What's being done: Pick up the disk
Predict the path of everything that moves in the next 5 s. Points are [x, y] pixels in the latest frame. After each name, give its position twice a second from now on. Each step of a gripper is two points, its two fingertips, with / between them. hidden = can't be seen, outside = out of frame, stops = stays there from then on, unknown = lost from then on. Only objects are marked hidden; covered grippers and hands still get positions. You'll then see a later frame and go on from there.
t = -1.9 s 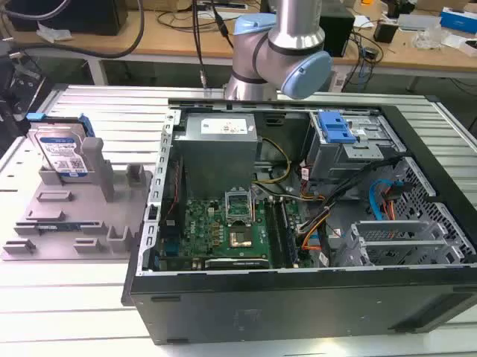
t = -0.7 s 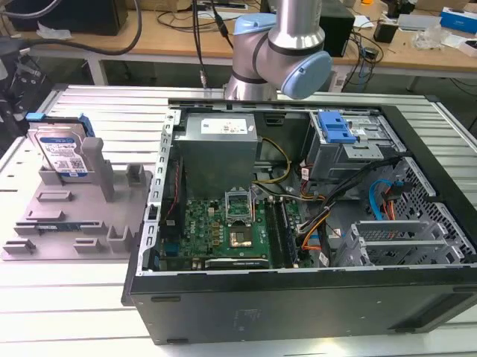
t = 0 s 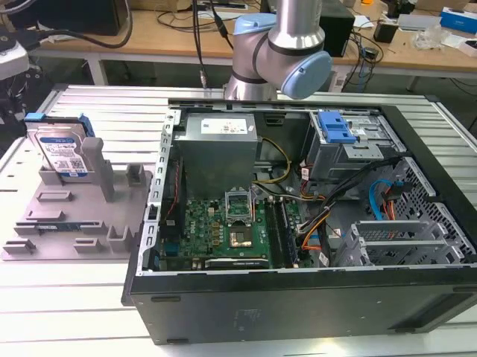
black two-finger gripper: [33, 126]/[9, 138] [36, 128]/[4, 135] [38, 128]/[1, 136] [38, 128]/[1, 139] [37, 128]/[4, 141] [37, 127]/[6, 143] [36, 127]/[8, 145] [36, 126]/[10, 147] [36, 126]/[13, 148] [38, 123]/[18, 145] [43, 116]/[22, 136]

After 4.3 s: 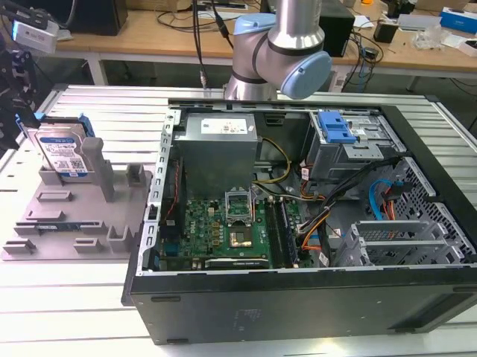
black two-finger gripper: [37, 126]/[16, 148] [41, 119]/[21, 139] [46, 112]/[25, 131] [51, 104]/[30, 122] [50, 103]/[30, 121] [48, 104]/[29, 121] [45, 105]/[28, 121] [43, 105]/[27, 122] stops

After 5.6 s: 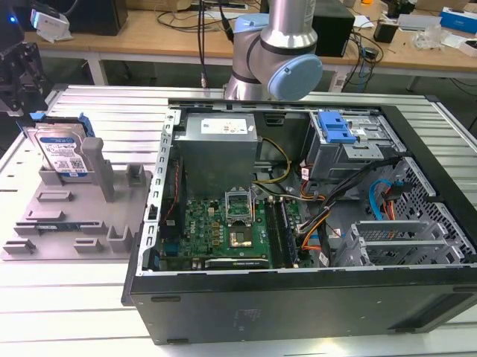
black two-finger gripper: [44, 109]/[29, 126] [45, 112]/[31, 129] [46, 114]/[32, 132] [47, 117]/[33, 134] [47, 118]/[34, 136] [48, 120]/[35, 138] [48, 122]/[36, 140] [47, 124]/[37, 140] [46, 127]/[38, 139] stops

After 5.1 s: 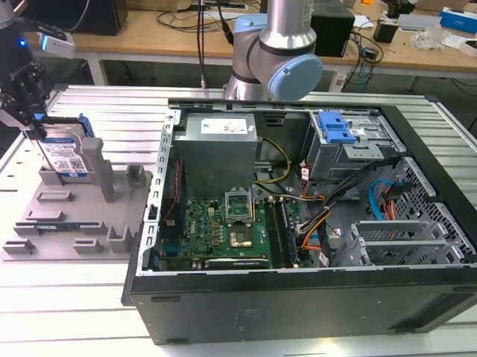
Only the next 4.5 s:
hard disk in blue caddy: [64, 150] [64, 149] [61, 143] [56, 135] [49, 118] [41, 101] [34, 84] [27, 65] [23, 55] [21, 51]
black two-finger gripper: [44, 130]/[39, 139] [43, 129]/[38, 138] [40, 122]/[34, 131] [34, 112]/[28, 120] [23, 91]/[19, 100] [13, 71]/[9, 80] [2, 51]/[0, 60] outside outside outside

